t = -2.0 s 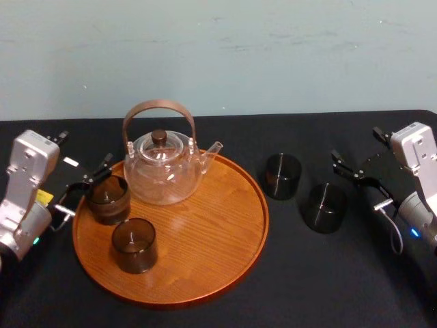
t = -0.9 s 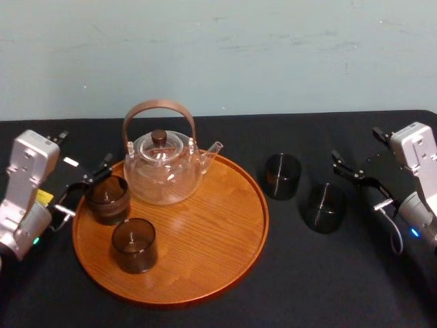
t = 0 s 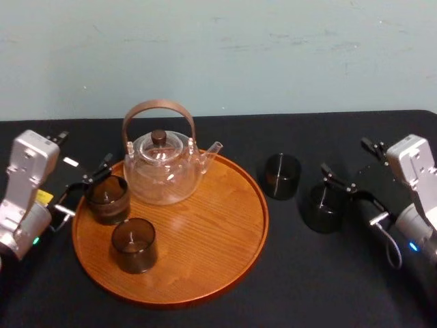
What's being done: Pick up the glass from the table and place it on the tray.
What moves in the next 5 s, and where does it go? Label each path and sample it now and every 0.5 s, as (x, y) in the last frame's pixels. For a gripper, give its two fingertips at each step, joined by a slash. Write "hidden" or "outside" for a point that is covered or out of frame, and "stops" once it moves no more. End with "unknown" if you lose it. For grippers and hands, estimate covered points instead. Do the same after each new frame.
robot's right gripper: (325, 164)/(363, 141) (312, 195)/(350, 170) (324, 214)/(363, 193) (325, 221)/(362, 202) (314, 213)/(349, 194) (307, 212)/(341, 194) stops

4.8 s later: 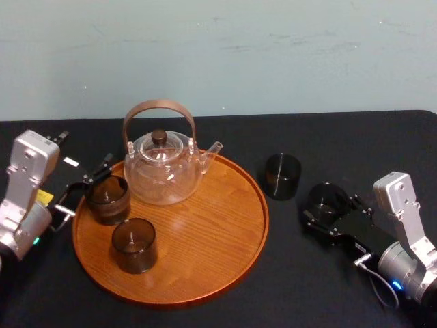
dark tinted glass: (326, 207) (326, 207) (326, 207) (326, 207) (326, 207) (326, 207) (326, 207) (322, 206) (312, 204) (302, 202) (279, 205)
robot's right gripper: (307, 211)/(337, 195) (307, 211)/(337, 195) (307, 211)/(337, 195) (307, 211)/(337, 195) (307, 211)/(337, 195) (307, 211)/(337, 195) (307, 211)/(337, 195) (307, 211)/(337, 195) (307, 211)/(337, 195) (299, 204)/(330, 183) (256, 216)/(284, 189)

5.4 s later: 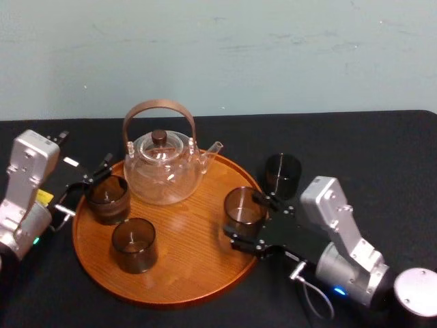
dark tinted glass: (244, 213) (212, 221) (194, 232) (190, 236) (190, 239) (189, 243) stops
robot's right gripper: (226, 224)/(253, 196) (192, 233)/(217, 202) (175, 243)/(199, 212) (171, 253)/(195, 222) (171, 256)/(195, 225) (171, 258)/(197, 225) (174, 249)/(201, 215) (187, 241)/(215, 205) (232, 229)/(263, 197) (308, 203)/(344, 182) (305, 191)/(340, 173)

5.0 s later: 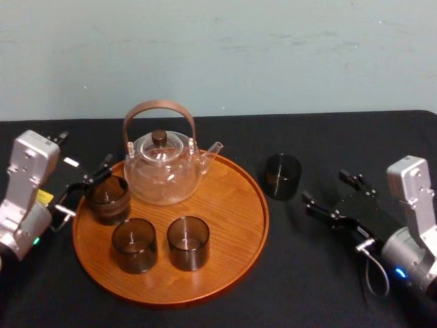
dark tinted glass: (282, 176) (282, 176) (282, 176) (282, 176) (281, 176) (280, 176) (280, 176) (280, 174) (281, 172) (266, 173) (247, 175)
robot's right gripper: (305, 191)/(340, 173) (287, 187)/(319, 168) (279, 183)/(310, 163) (273, 180)/(303, 161) (269, 179)/(298, 160) (265, 177)/(294, 158) (266, 176)/(293, 159) (267, 176)/(293, 159) (267, 174)/(294, 156) (260, 168)/(287, 148) (234, 175)/(260, 151)

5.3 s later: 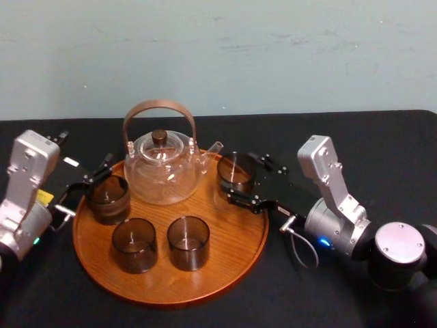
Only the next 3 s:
dark tinted glass: (236, 176) (231, 182) (226, 188) stops
robot's right gripper: (222, 181)/(247, 157) (212, 189)/(237, 164) (210, 190)/(234, 166) (210, 191)/(236, 164) (219, 178)/(247, 150) (274, 167)/(308, 143) (315, 171)/(353, 151)

